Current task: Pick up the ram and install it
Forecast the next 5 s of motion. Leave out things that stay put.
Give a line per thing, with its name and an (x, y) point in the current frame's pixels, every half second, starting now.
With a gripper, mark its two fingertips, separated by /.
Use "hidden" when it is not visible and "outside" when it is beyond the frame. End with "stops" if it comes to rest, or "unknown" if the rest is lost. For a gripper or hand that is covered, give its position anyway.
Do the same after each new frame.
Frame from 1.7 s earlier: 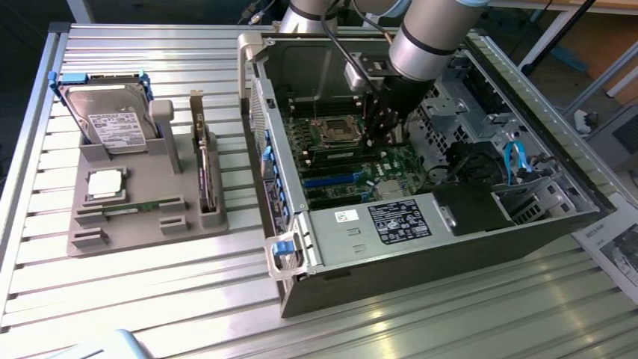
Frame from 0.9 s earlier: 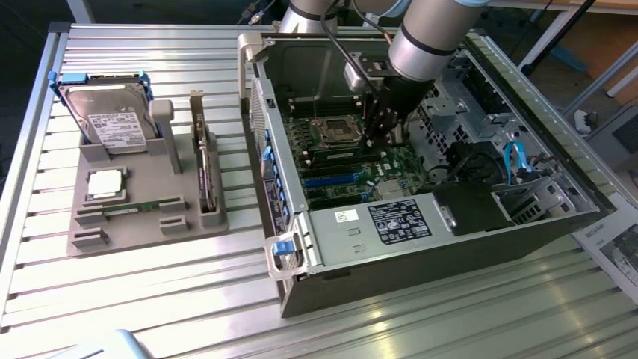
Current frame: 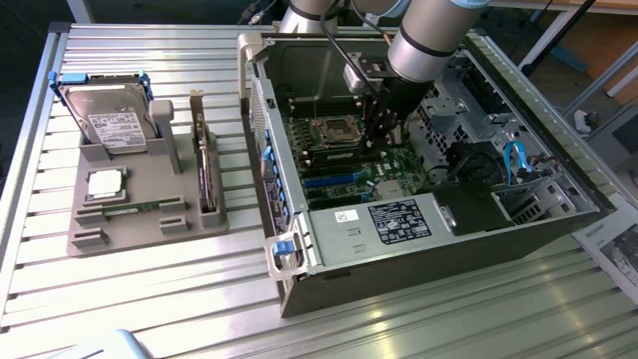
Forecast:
black robot gripper: (363, 148)/(365, 151) (362, 149)/(364, 152) (362, 150)/(364, 153) (362, 150)/(364, 153) (363, 151)/(365, 154) (363, 151)/(365, 154) (363, 151)/(365, 154) (363, 151)/(365, 154) (364, 146)/(366, 149) (366, 140)/(369, 143) (368, 135)/(371, 138)

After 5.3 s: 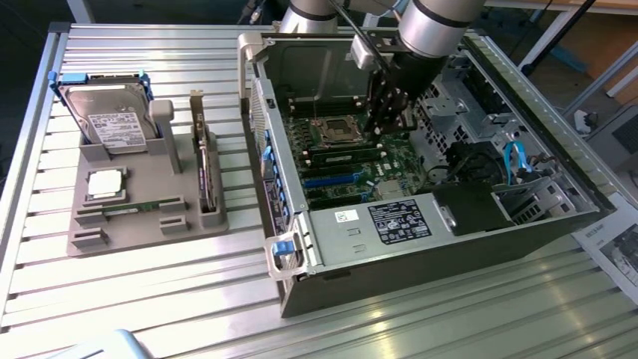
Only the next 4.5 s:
black robot gripper: (370, 133)/(373, 136) (373, 126)/(376, 129) (376, 121)/(379, 125) (378, 118)/(381, 122) (378, 118)/(381, 122) (376, 116)/(380, 121) stops

